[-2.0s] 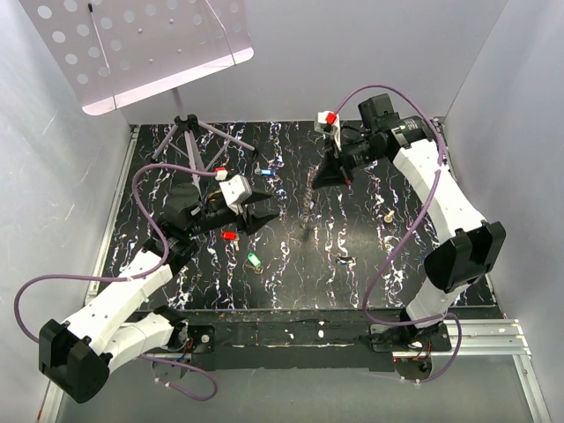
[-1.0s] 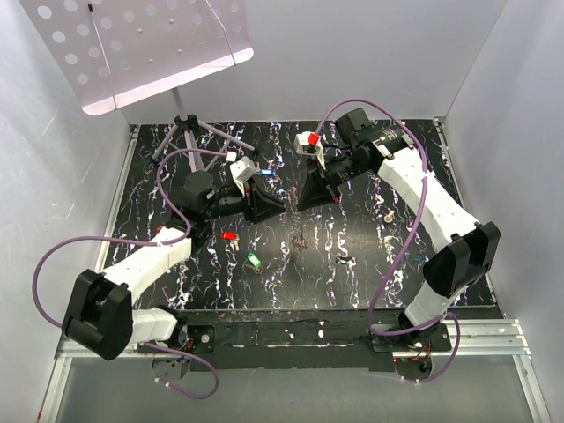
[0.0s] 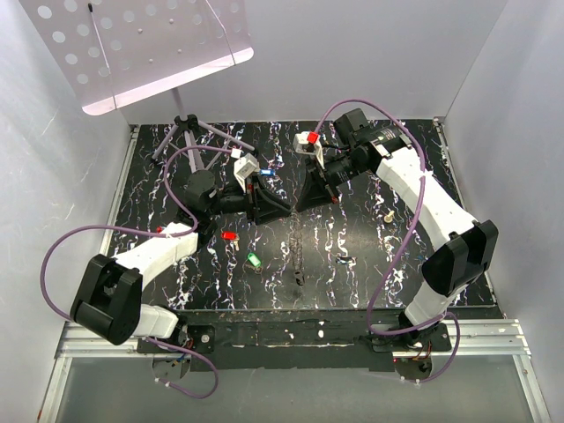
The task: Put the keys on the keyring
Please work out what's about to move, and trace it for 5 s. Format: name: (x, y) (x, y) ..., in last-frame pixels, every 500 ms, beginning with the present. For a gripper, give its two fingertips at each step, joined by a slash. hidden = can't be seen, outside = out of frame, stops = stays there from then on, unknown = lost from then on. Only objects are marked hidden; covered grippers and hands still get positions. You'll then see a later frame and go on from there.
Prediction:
large wire keyring with small loops: (296, 236) (295, 220) (294, 226) (291, 227) (289, 232) (293, 231) (295, 231) (295, 231) (285, 243) (287, 243) (288, 236)
robot's left gripper: (290, 207)/(291, 212) (291, 212)/(291, 218) (291, 213)/(292, 222) (291, 209)/(291, 219) (292, 210)/(292, 217) (294, 214)/(294, 220) (295, 218)/(295, 219) (292, 220)/(292, 221) (285, 228)/(285, 229) (285, 232)/(285, 233) (284, 227)/(285, 229)
robot's right gripper: (296, 209)/(296, 209) (296, 209)/(296, 209) (295, 210)/(295, 210) (294, 211)/(294, 211) (293, 212)/(293, 212) (292, 213)/(292, 213) (292, 213)/(292, 213) (290, 212)/(290, 211) (302, 228)/(296, 214) (298, 235)/(294, 226) (291, 233)/(287, 225)

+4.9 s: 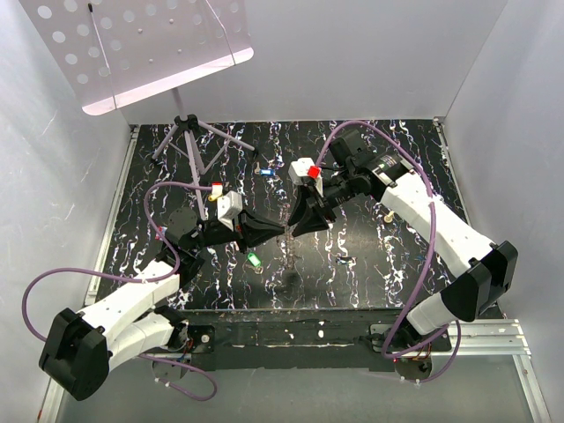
large wire keyring with small loops: (288, 236) (287, 238) (284, 236) (287, 238) (285, 237) (282, 242) (280, 243) (278, 244) (276, 245) (275, 246) (272, 247)
robot's left gripper: (284, 228)/(285, 229) (284, 226)/(284, 227) (284, 224)/(285, 229) (285, 224)/(286, 231) (286, 225)/(287, 229) (285, 225)/(286, 226) (281, 231)/(281, 232) (274, 234)/(275, 236) stops
robot's right gripper: (291, 234)/(288, 225) (287, 228)/(286, 224) (286, 225)/(286, 225) (286, 225)/(286, 225) (287, 224)/(287, 224) (287, 225)/(287, 225) (310, 217)/(307, 203) (348, 268)/(348, 253) (358, 262)/(357, 247) (357, 261)/(355, 249) (356, 263)/(354, 255)

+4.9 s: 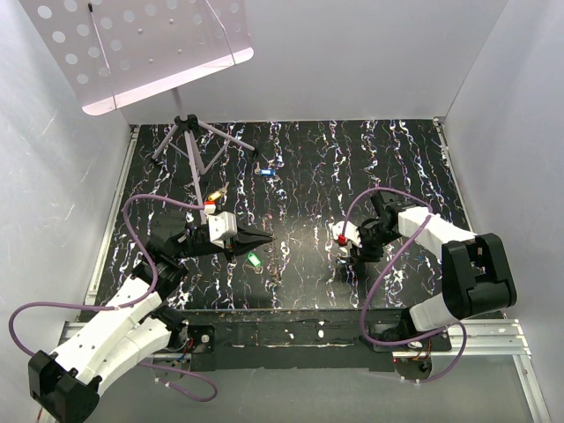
large wire keyring with small loops: (271, 247) (273, 247) (270, 247) (277, 246) (288, 240) (285, 243) (285, 242) stops
key with black tag: (345, 260) (345, 260) (345, 254) (339, 215) (316, 224) (309, 233) (301, 236) (294, 232) stops
robot's left gripper: (272, 236)/(273, 238) (272, 237)/(273, 238) (272, 237)/(273, 238) (282, 229)/(282, 230) (288, 232)/(288, 233) (286, 229)/(286, 230) stops
robot's right gripper: (356, 263)/(354, 254) (355, 262)/(354, 258) (355, 259)/(355, 259) (346, 203)/(346, 203) (315, 222)/(315, 222) (312, 239)/(312, 239) (302, 231)/(302, 231) (297, 231)/(297, 231) stops

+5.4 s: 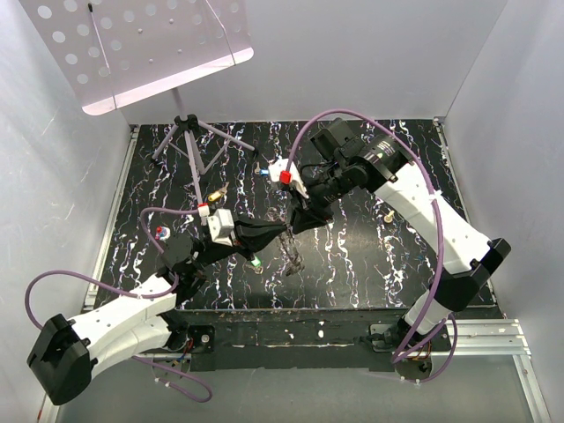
key with black tag: (291, 233) (286, 233) (284, 233) (283, 233) (286, 236) (297, 242) (301, 235) stops
robot's left gripper: (286, 224)/(286, 225) (282, 224)/(282, 226) (279, 222)/(280, 224) (278, 221)/(279, 222) (278, 222)/(278, 223) (260, 215)/(272, 247) (283, 222)/(293, 241) (292, 218)/(297, 230) (296, 222)/(299, 228) (296, 227)/(298, 231) (296, 228)/(298, 231)
robot's right gripper: (292, 233)/(291, 227) (295, 230)/(288, 213) (292, 234)/(286, 219) (283, 232)/(280, 223) (280, 226)/(280, 226) (297, 235)/(297, 235) (300, 230)/(300, 230) stops

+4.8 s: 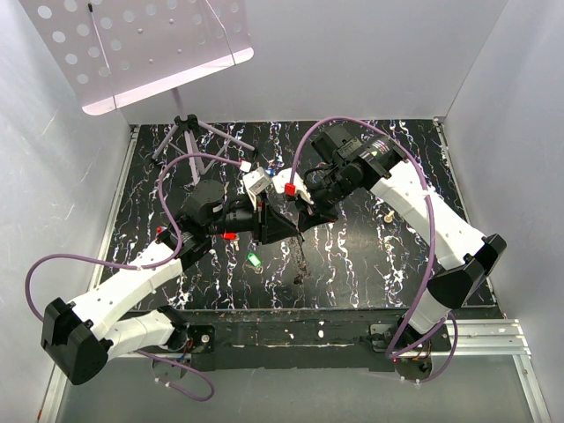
large wire keyring with small loops: (295, 241) (296, 241) (279, 237) (284, 220) (285, 217) (284, 218) (290, 225) (298, 234) (302, 238) (299, 235) (296, 238)
key with black tag: (301, 235) (303, 238) (285, 233) (290, 212) (292, 209) (292, 210) (298, 216) (307, 226) (310, 231) (306, 229) (305, 229)
robot's left gripper: (296, 227)/(298, 231) (296, 229)/(297, 230) (280, 227)/(280, 228) (284, 202)/(284, 203) (285, 200)/(285, 201) (285, 200)/(285, 201) (285, 199)/(285, 200) (271, 190)/(278, 211) (287, 205)/(294, 221) (296, 215)/(299, 223) (295, 210)/(300, 220)
robot's right gripper: (299, 230)/(299, 230) (298, 231)/(298, 231) (305, 221)/(299, 204) (301, 219)/(295, 204) (297, 206)/(294, 193) (289, 206)/(287, 199) (287, 203)/(287, 203) (295, 212)/(295, 212) (305, 223)/(305, 223) (300, 222)/(300, 222) (300, 223)/(300, 223)

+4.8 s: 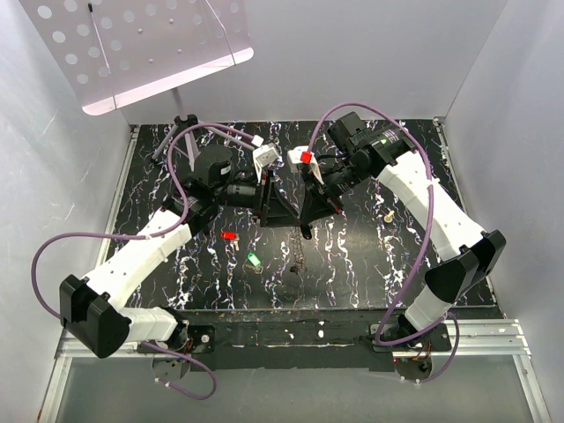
large wire keyring with small loops: (296, 238) (295, 237) (294, 237) (294, 236) (292, 236) (290, 236) (287, 233) (295, 223) (292, 225) (294, 225) (290, 223)
key with black tag: (305, 229) (305, 229) (305, 229) (305, 229) (302, 228) (300, 227) (295, 229) (296, 217) (295, 216) stops
robot's left gripper: (298, 215)/(301, 222) (288, 201)/(294, 214) (293, 217)/(295, 222) (293, 219)/(295, 226) (299, 221)/(301, 224) (300, 221)/(300, 222) (289, 219)/(290, 220) (292, 206)/(293, 208) (293, 207)/(293, 208) (293, 208)/(294, 209) (290, 204)/(290, 205)
robot's right gripper: (300, 223)/(300, 223) (300, 223)/(300, 223) (300, 223)/(300, 223) (299, 223)/(299, 223) (299, 223)/(299, 223) (300, 223)/(300, 223) (305, 222)/(301, 211) (308, 221)/(304, 210) (303, 212)/(301, 207) (299, 208)/(299, 208) (297, 213)/(297, 213)

